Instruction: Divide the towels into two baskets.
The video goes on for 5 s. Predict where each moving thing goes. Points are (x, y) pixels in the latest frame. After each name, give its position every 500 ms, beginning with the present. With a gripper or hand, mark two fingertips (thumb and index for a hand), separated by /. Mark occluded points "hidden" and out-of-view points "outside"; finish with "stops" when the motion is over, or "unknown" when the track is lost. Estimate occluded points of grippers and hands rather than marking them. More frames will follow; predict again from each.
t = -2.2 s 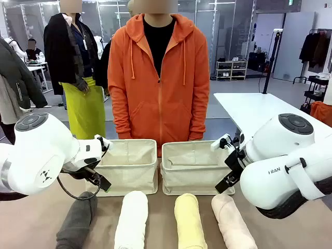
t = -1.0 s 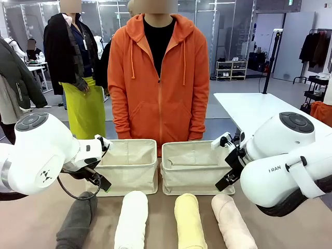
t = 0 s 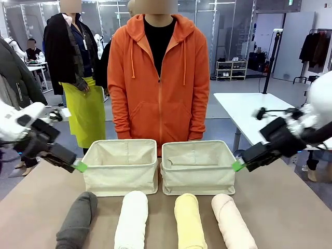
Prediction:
hand on the right: (189, 151)/(193, 157) (189, 151)/(193, 157) (189, 151)/(193, 157) (189, 148)/(193, 155) (200, 124)/(205, 134) (200, 128)/(206, 140) (201, 127)/(207, 140) (197, 128)/(203, 141) (193, 129)/(200, 142) (192, 130)/(199, 143) (191, 130)/(198, 143)
robot's left gripper: (85, 170)/(75, 169) (24, 155)/(24, 167) outside outside stops
robot's right gripper: (247, 169)/(233, 168) (306, 160)/(304, 143) outside outside outside outside outside outside (326, 180)/(313, 160) (288, 199)/(268, 185) (260, 205)/(237, 194)

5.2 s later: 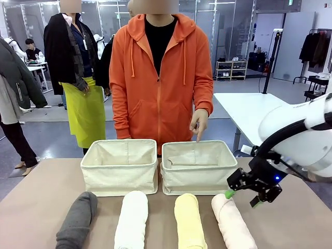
rolled pale pink towel: (234, 224) (234, 224) (234, 224) (236, 223) (246, 218) (258, 193) (251, 183) (241, 169) (216, 153) (200, 149) (197, 152)
hand on the right: (190, 130)/(198, 143) (190, 130)/(197, 143) (190, 130)/(198, 143) (191, 131)/(198, 144) (191, 131)/(198, 145) (190, 131)/(198, 145) (190, 130)/(198, 144) (190, 130)/(197, 144) (190, 132)/(197, 145) (189, 136)/(196, 147) (189, 140)/(195, 150)
robot's right gripper: (252, 206)/(228, 197) (243, 214)/(219, 207) (238, 223)/(216, 219) (232, 225)/(221, 224) (239, 216)/(228, 217) (243, 187)/(238, 196) (235, 178)/(232, 188) (233, 174)/(231, 185) (198, 149)/(200, 158) (189, 145)/(191, 153) (190, 148)/(192, 155)

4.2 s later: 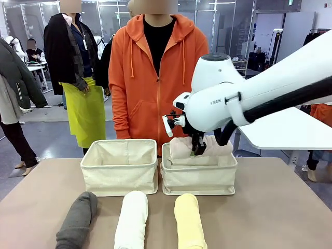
rolled pale pink towel: (201, 147) (199, 150) (196, 153) (193, 157) (191, 164) stops
hand on the right: (189, 133)/(196, 145) (189, 137)/(195, 148) (189, 142)/(195, 151) (189, 147)/(194, 154) (189, 148)/(194, 155) (189, 148)/(193, 156) (189, 148)/(193, 156) (189, 149)/(193, 156) (189, 149)/(193, 156) (189, 149)/(193, 156) (193, 149)/(197, 155)
robot's right gripper: (191, 146)/(193, 154) (189, 147)/(191, 154) (190, 146)/(192, 154) (189, 141)/(193, 156) (189, 140)/(193, 155) (188, 140)/(193, 155) (188, 140)/(193, 155) (200, 135)/(202, 150) (241, 144)/(235, 151) (309, 154)/(305, 143) outside

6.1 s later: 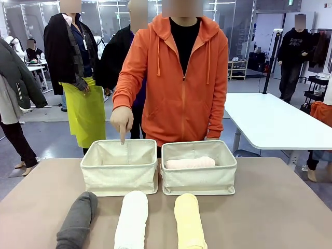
rolled dark gray towel: (77, 224) (77, 224) (77, 224) (77, 224) (77, 224) (76, 224) (74, 224) (73, 225) (73, 224) (74, 216) (70, 198)
hand on the left: (128, 131)/(122, 144) (129, 133)/(124, 147) (125, 131)/(121, 146) (121, 132)/(117, 146) (120, 134)/(116, 149) (123, 135)/(119, 150) (124, 135)/(120, 150) stops
hand on the right: (204, 148)/(208, 155) (206, 148)/(210, 155) (200, 150)/(204, 156) (191, 150)/(195, 156) (191, 149)/(195, 156) stops
robot's left gripper: outside outside (16, 172)/(5, 183) (45, 189)/(30, 193) (67, 193)/(48, 194) (90, 206)/(67, 209) (92, 215)/(67, 216) (90, 218)/(67, 218) (84, 218)/(73, 218) (85, 215)/(75, 215) (80, 188)/(72, 183)

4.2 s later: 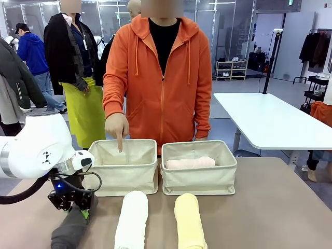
rolled dark gray towel: (74, 224) (75, 211) (66, 189) (66, 191) (85, 174) (103, 157) (118, 143) (120, 149) (125, 157) (126, 165) (126, 165)
hand on the left: (125, 136)/(120, 152) (124, 136)/(120, 152) (124, 136)/(120, 152) (124, 136)/(120, 151) (126, 138)/(122, 151) (128, 140)/(124, 151) (131, 141)/(127, 150) (135, 143)/(131, 151) (136, 148)/(132, 155) stops
robot's left gripper: (82, 218)/(75, 218) (86, 204)/(76, 203) (79, 185)/(72, 179) (79, 188)/(72, 182) (114, 144)/(113, 135) (125, 136)/(126, 128) (123, 146)/(124, 139) (122, 149)/(123, 139) (125, 148)/(126, 134) (126, 148)/(127, 131) (126, 149)/(127, 132)

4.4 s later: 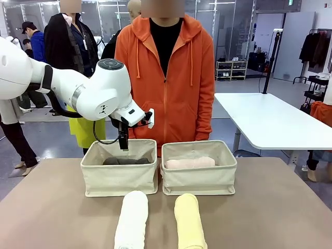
hand on the left: (135, 150)/(131, 156) (135, 150)/(131, 156) (135, 150)/(131, 156) (134, 150)/(130, 156) (134, 150)/(130, 156) (134, 150)/(130, 156) (134, 149)/(129, 156) (133, 149)/(129, 156) (133, 149)/(129, 156) (135, 149)/(130, 155) (131, 140)/(126, 149)
robot's left gripper: (126, 148)/(127, 131) (126, 149)/(127, 132) (126, 149)/(127, 132) (123, 147)/(121, 132) (123, 147)/(121, 132) (124, 147)/(121, 133) (123, 145)/(118, 135) (80, 139)/(72, 145) outside outside outside

